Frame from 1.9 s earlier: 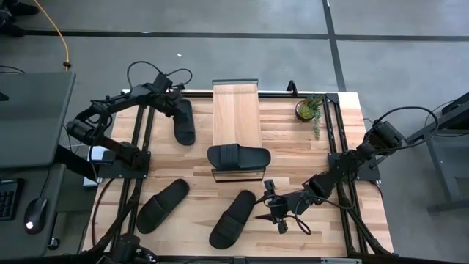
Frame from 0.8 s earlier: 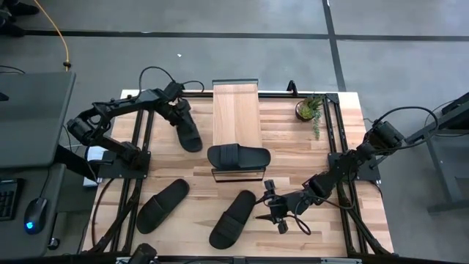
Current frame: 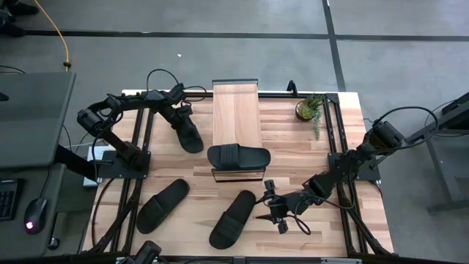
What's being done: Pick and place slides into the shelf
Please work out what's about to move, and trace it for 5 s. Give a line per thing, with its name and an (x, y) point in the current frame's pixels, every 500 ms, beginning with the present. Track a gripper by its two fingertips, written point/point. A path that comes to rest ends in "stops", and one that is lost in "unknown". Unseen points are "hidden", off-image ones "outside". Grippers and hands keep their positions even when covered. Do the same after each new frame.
black slide sandal: (188, 130) (182, 128) (174, 122) (185, 130) (186, 143) (189, 149) (200, 149) (211, 148) stops
robot's left gripper: (189, 135)/(189, 135) (184, 134)/(184, 134) (178, 127)/(178, 127) (187, 138)/(187, 138) (185, 160)/(185, 160) (185, 164)/(185, 164) (198, 163)/(198, 163) (206, 163)/(206, 163) stops
robot's right gripper: (256, 217)/(252, 206) (256, 217)/(252, 205) (253, 212)/(251, 200) (251, 201)/(250, 189) (239, 176)/(240, 164) (228, 151)/(229, 141) (226, 127)/(228, 120) (227, 123)/(229, 115) (225, 122)/(227, 115) (221, 130)/(223, 122) (220, 128)/(221, 123)

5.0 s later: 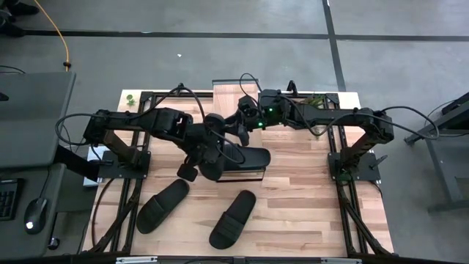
black slide sandal: (213, 147) (210, 147) (211, 147) (213, 147) (213, 147) (213, 148) (213, 148) (211, 145) (212, 138) (223, 118) (237, 95)
robot's left gripper: (210, 163)/(210, 163) (208, 162)/(208, 162) (210, 164)/(210, 164) (211, 164)/(211, 165) (210, 165)/(210, 165) (211, 165)/(211, 166) (212, 165)/(212, 165) (210, 161)/(210, 161) (207, 153)/(205, 158) (206, 120)/(206, 136) (196, 105)/(199, 120)
robot's right gripper: (220, 128)/(221, 123) (220, 128)/(221, 125) (219, 126)/(221, 117) (219, 122)/(220, 112) (220, 119)/(222, 110) (219, 123)/(220, 114) (216, 124)/(218, 115) (217, 122)/(217, 120) (218, 116)/(218, 115) (226, 91)/(226, 90) (237, 67)/(237, 66)

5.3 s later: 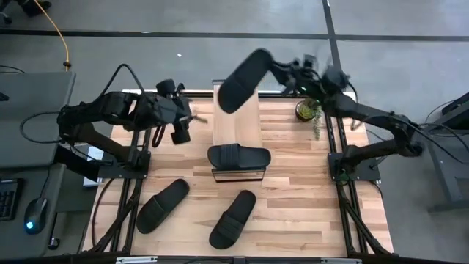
black slide sandal: (245, 81) (264, 93) (256, 103) (249, 108) (247, 110) (244, 111) (242, 113) (239, 114) (237, 116) (233, 120) (225, 120)
robot's left gripper: (192, 100)/(196, 113) (199, 97)/(204, 107) (201, 108)/(205, 118) (195, 113)/(198, 121) (198, 118)/(200, 126) (204, 124)/(206, 131) (215, 124)/(217, 131) (222, 130)/(223, 137) (225, 131)/(226, 137) (223, 133)/(223, 135) (212, 130)/(212, 131)
robot's right gripper: (266, 65)/(266, 64) (290, 83)/(291, 83) (280, 95)/(281, 95) (272, 102)/(272, 101) (271, 103)/(271, 103) (267, 101)/(267, 101) (266, 103)/(266, 102) (265, 104)/(265, 103) (260, 106)/(260, 105) (255, 111)/(257, 109) (255, 114)/(261, 106)

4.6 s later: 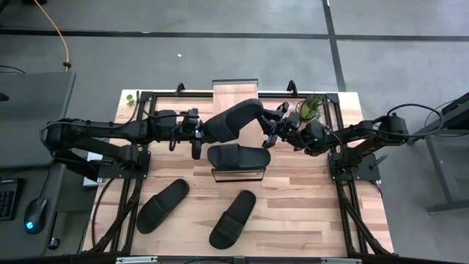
black slide sandal: (232, 121) (223, 120) (218, 120) (221, 126) (229, 139) (230, 138) (228, 132) (229, 128) (231, 128) stops
robot's left gripper: (220, 133)/(220, 135) (211, 130)/(211, 131) (206, 133)/(206, 134) (206, 138)/(206, 139) (214, 151)/(214, 151) (217, 151)/(217, 152) (216, 141)/(216, 141) (211, 134)/(211, 135) (216, 138)/(216, 138) stops
robot's right gripper: (254, 113)/(256, 109) (257, 114)/(263, 106) (263, 124)/(269, 114) (261, 138)/(263, 130) (261, 137)/(263, 130) (257, 138)/(260, 131) (259, 134)/(262, 126) (258, 135)/(262, 127) stops

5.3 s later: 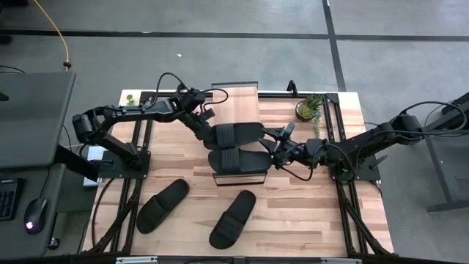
black slide sandal: (234, 135) (234, 133) (233, 133) (232, 134) (229, 133) (225, 132) (222, 130) (218, 129) stops
black slide sandal: (240, 161) (240, 161) (239, 161) (236, 162) (232, 161) (228, 160) (222, 159) (216, 158) stops
wooden shelf with black frame: (237, 133) (237, 133) (237, 134) (235, 135) (232, 133) (228, 132) (225, 132) (221, 131) stops
robot's left gripper: (218, 143)/(219, 143) (220, 140)/(221, 141) (216, 142)/(217, 145) (213, 145)/(214, 148) (207, 140)/(210, 143) (205, 137)/(209, 141) (202, 136)/(206, 141) (194, 129)/(199, 135) (187, 120)/(194, 128) (180, 108)/(188, 117) (186, 98)/(194, 108)
robot's right gripper: (257, 138)/(260, 130) (256, 137)/(260, 128) (256, 137)/(259, 128) (256, 138)/(259, 128) (256, 138)/(259, 128) (256, 138)/(259, 128) (255, 137)/(258, 127) (254, 137)/(257, 127) (253, 145)/(255, 134) (253, 137)/(256, 125) (244, 115)/(248, 104)

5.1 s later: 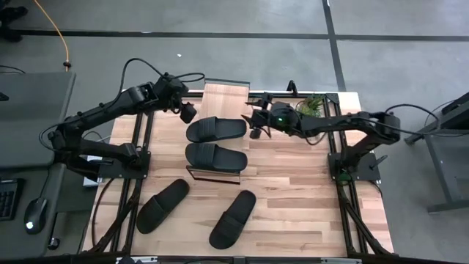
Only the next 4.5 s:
robot's left gripper: (184, 96)/(193, 106) (185, 99)/(193, 107) (185, 107)/(193, 115) (187, 115)/(193, 122) (185, 112)/(191, 120) (188, 96)/(194, 105) (190, 109)/(190, 120) (197, 132)/(193, 145) (200, 150)/(195, 164) (200, 152)/(194, 167)
robot's right gripper: (241, 115)/(245, 104) (239, 116)/(242, 105) (239, 121)/(241, 109) (240, 127)/(241, 115) (244, 129)/(245, 117) (244, 129)/(245, 118) (242, 154)/(240, 142) (244, 170)/(241, 158) (245, 176)/(242, 163) (248, 193)/(244, 181)

